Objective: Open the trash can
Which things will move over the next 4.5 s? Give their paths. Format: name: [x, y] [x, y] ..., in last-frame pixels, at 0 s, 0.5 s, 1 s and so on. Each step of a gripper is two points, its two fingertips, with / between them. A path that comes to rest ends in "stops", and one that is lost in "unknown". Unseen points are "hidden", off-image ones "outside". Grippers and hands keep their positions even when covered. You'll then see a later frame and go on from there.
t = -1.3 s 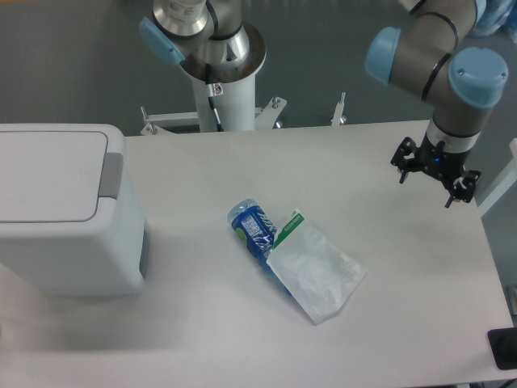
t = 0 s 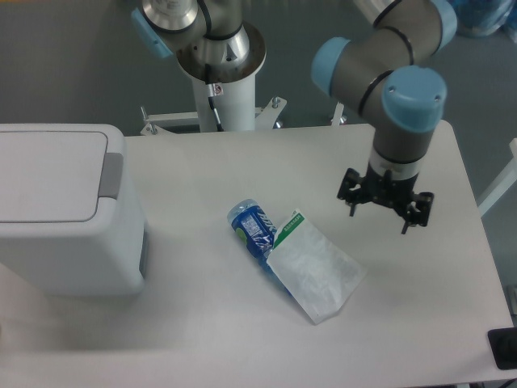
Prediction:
gripper: [399, 231]/[352, 215] [351, 232]/[304, 215] [307, 228]/[256, 212] [247, 221]/[193, 205] [179, 192]/[121, 173] [177, 192]/[121, 174] [178, 196]/[122, 179] [234, 226]/[177, 213] [332, 225]/[278, 217] [391, 211]/[342, 200]

